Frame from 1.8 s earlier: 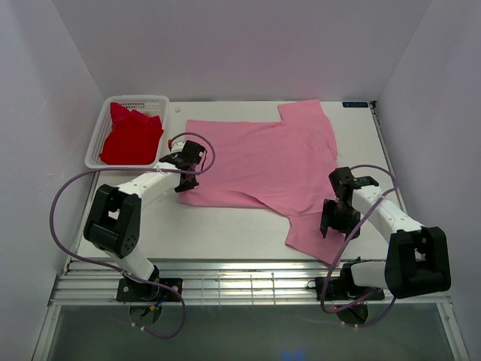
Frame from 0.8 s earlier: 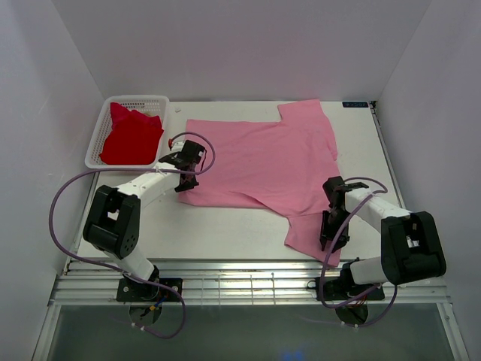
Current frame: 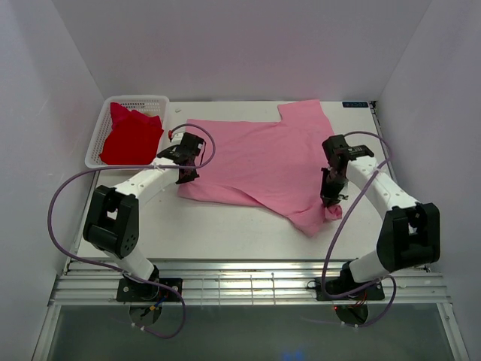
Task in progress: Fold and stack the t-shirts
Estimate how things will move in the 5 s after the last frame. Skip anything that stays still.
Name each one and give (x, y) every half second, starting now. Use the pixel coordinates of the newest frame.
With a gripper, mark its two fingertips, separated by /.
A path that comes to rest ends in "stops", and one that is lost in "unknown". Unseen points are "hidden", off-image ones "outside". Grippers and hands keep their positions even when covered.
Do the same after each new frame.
pink t-shirt: (270, 163) (267, 159) (264, 156) (264, 154) (264, 153) (262, 153) stops
robot's left gripper: (185, 179)/(185, 179) (186, 169)/(186, 169) (184, 170)/(184, 170) (181, 167)/(181, 167) (181, 164)/(181, 164) (168, 157)/(187, 152) (191, 167)/(196, 165) (192, 177)/(197, 176) (181, 179)/(184, 177) stops
robot's right gripper: (326, 206)/(326, 206) (321, 180)/(321, 180) (323, 170)/(323, 170) (329, 164)/(329, 164) (329, 162)/(329, 162) (320, 150)/(335, 152) (324, 182)/(340, 184) (329, 191)/(330, 191) (341, 176)/(341, 176) (351, 177)/(361, 176) (321, 195)/(334, 197)

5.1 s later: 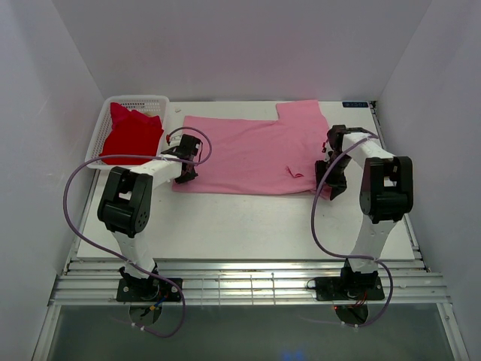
pink t-shirt: (260, 152) (260, 152) (264, 148) (269, 150) (274, 152) (272, 152) (262, 151) (257, 151) stops
robot's left gripper: (183, 180)/(185, 180) (183, 180)/(185, 180) (183, 180)/(185, 180) (183, 181)/(185, 180) (208, 170)/(208, 170) (209, 181)/(209, 181) (193, 180)/(193, 180) (188, 179)/(188, 179) (188, 182)/(188, 182) (187, 184)/(187, 184) (186, 186)/(186, 186)
robot's right gripper: (318, 197)/(330, 199) (321, 197)/(331, 198) (345, 180)/(345, 180) (350, 181)/(362, 180) (337, 177)/(337, 177) (329, 188)/(329, 188) (335, 188)/(335, 188) (338, 174)/(341, 174) (330, 147)/(337, 148) (327, 163)/(333, 164) (327, 160)/(334, 160)

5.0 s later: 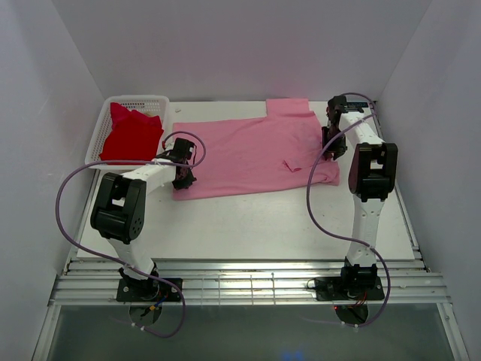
robot's left gripper: (186, 186)/(186, 186) (186, 186)/(186, 186) (186, 186)/(186, 186) (186, 187)/(186, 187) (185, 187)/(185, 187) (223, 155)/(241, 152) (258, 186)/(275, 187) (256, 188)/(273, 189) (255, 188)/(272, 189) (252, 188)/(270, 189) (240, 186)/(258, 187)
robot's right gripper: (327, 159)/(334, 159) (329, 158)/(333, 158) (328, 147)/(328, 147) (321, 134)/(321, 134) (309, 132)/(316, 136) (295, 143)/(304, 145) (294, 165)/(303, 166) (297, 159)/(297, 159) (277, 144)/(283, 146) (296, 130)/(304, 131) (321, 180)/(333, 180)

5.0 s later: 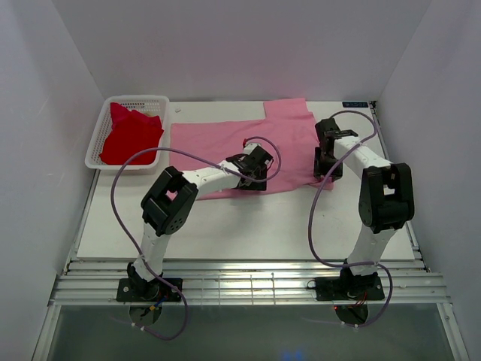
pink t-shirt: (252, 153) (250, 153) (250, 153) (251, 154) (252, 156) (253, 156) (253, 156) (253, 157) (254, 160) (254, 167) (255, 174)
robot's left gripper: (240, 186)/(258, 187) (225, 186)/(243, 185) (222, 186)/(240, 186) (217, 187)/(235, 186) (213, 188)/(231, 187) (213, 176)/(232, 174) (201, 179)/(203, 179) (188, 189)/(188, 189) (187, 192)/(187, 192) (185, 200)/(185, 200) (187, 209)/(187, 209)
robot's right gripper: (321, 180)/(333, 180) (327, 192)/(338, 193) (329, 192)/(329, 192) (349, 177)/(349, 177) (358, 183)/(361, 182) (338, 176)/(339, 176) (316, 182)/(316, 182) (324, 187)/(324, 187) (326, 195)/(326, 195) (327, 204)/(327, 204) (330, 215)/(330, 215)

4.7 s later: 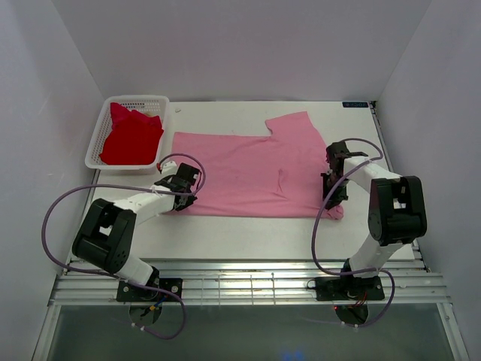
pink t-shirt: (254, 171) (256, 177) (256, 180) stops
robot's left gripper: (185, 204)/(185, 204) (190, 207)/(190, 207) (177, 148)/(196, 142) (178, 133)/(195, 129) (175, 137)/(191, 133) (174, 142)/(190, 138) (172, 144)/(188, 140) (172, 147)/(188, 142) (175, 144)/(184, 142) (178, 143)/(178, 143) (176, 146)/(176, 146)
robot's right gripper: (328, 208)/(328, 208) (333, 207)/(333, 207) (323, 145)/(332, 145) (317, 136)/(329, 138) (321, 132)/(332, 134) (313, 127)/(323, 130) (306, 129)/(312, 131) (305, 131)/(306, 131) (307, 132)/(308, 132) (310, 133)/(310, 133) (318, 124)/(318, 124)

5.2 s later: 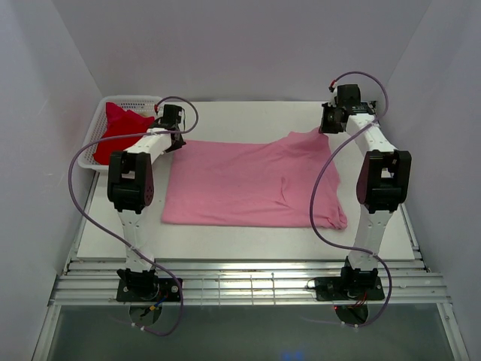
pink t-shirt: (256, 182) (255, 183) (255, 183) (255, 183) (255, 184) (253, 190) (253, 194) (253, 196) stops
robot's left gripper: (174, 148)/(174, 148) (171, 140)/(181, 137) (174, 142)/(183, 139) (175, 142)/(183, 140) (179, 142)/(179, 142) (173, 151)/(173, 151) (168, 163)/(168, 163) (166, 168)/(166, 168) (157, 190)/(171, 186) (160, 179)/(166, 177) (164, 181)/(174, 178)
robot's right gripper: (321, 131)/(321, 131) (320, 146)/(320, 146) (320, 144)/(320, 144) (320, 145)/(320, 145) (320, 145)/(320, 145) (324, 162)/(324, 162) (328, 174)/(328, 174) (329, 182)/(329, 182) (332, 191)/(333, 191) (333, 192)/(337, 192) (318, 170)/(322, 170)

